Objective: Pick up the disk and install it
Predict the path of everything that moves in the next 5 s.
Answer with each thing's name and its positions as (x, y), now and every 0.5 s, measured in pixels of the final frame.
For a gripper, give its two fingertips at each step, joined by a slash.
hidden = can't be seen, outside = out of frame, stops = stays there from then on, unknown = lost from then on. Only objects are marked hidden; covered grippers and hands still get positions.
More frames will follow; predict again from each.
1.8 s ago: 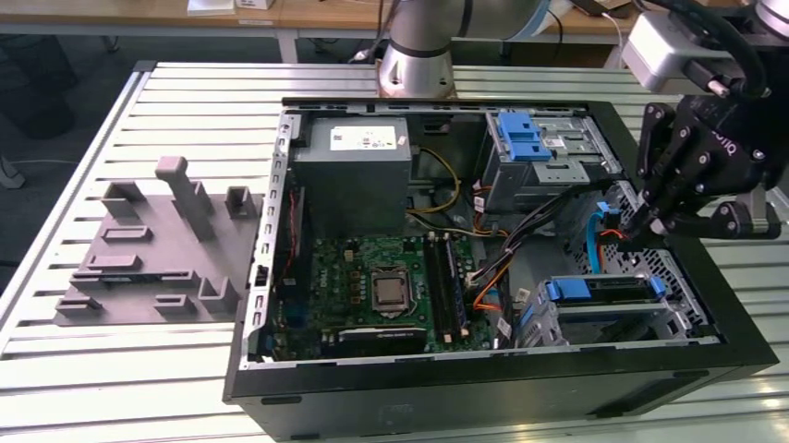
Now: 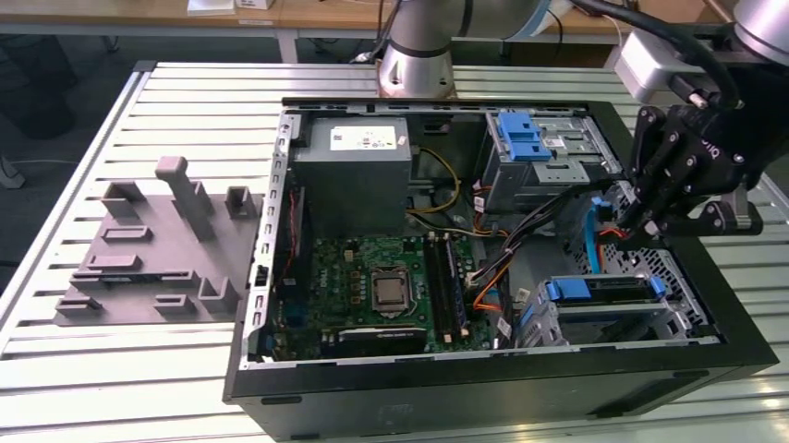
black two-finger gripper: (615, 228)/(623, 240) (614, 229)/(621, 241) (613, 230)/(620, 242) (611, 231)/(619, 244) (610, 233)/(618, 245) (608, 233)/(615, 245) (606, 233)/(613, 245) (605, 233)/(613, 245) (605, 233)/(613, 245) (609, 240)/(616, 252) (610, 244)/(618, 257)

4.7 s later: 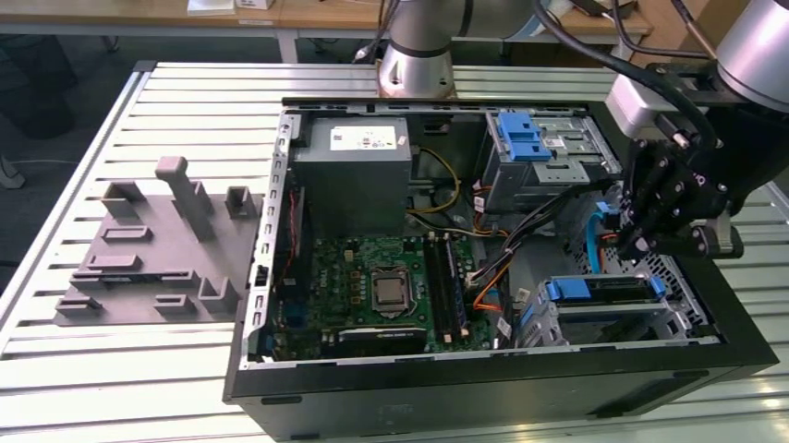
black power connector with red wires: (614, 249) (615, 251) (615, 253) (615, 254) (615, 255) (618, 258) (617, 260) stops
black two-finger gripper: (610, 242)/(618, 255) (610, 245)/(618, 258) (610, 248)/(618, 260) (610, 250)/(618, 261) (610, 252)/(618, 263) (613, 255)/(620, 267) (612, 258)/(620, 270) (611, 259)/(618, 271) stops

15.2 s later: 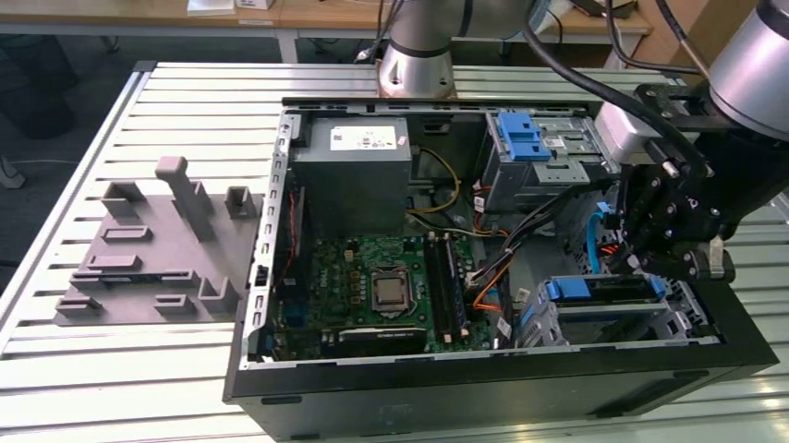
black two-finger gripper: (605, 257)/(613, 268) (608, 254)/(615, 265) (610, 250)/(617, 262) (611, 247)/(619, 259) (611, 243)/(619, 255) (611, 239)/(618, 251) (609, 235)/(616, 247) (607, 231)/(614, 244) (604, 227)/(611, 239) (601, 221)/(608, 233) (598, 215)/(605, 227)

